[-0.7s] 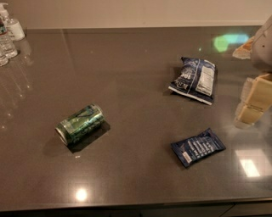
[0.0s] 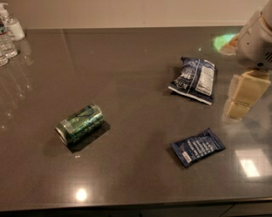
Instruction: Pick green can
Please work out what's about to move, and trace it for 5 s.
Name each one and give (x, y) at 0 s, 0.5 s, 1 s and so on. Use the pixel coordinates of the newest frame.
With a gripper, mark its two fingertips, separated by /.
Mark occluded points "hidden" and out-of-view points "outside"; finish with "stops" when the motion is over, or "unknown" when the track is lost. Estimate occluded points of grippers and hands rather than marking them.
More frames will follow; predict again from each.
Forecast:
robot gripper: (229, 121)/(221, 52) (204, 119)/(193, 53) (179, 117)/(165, 55) (160, 119)/(143, 59) (143, 122)/(124, 64) (131, 129)/(109, 72) (120, 135)/(97, 79) (111, 140)/(86, 86) (104, 143)/(77, 91) (99, 147)/(70, 96) (94, 144)/(72, 107)

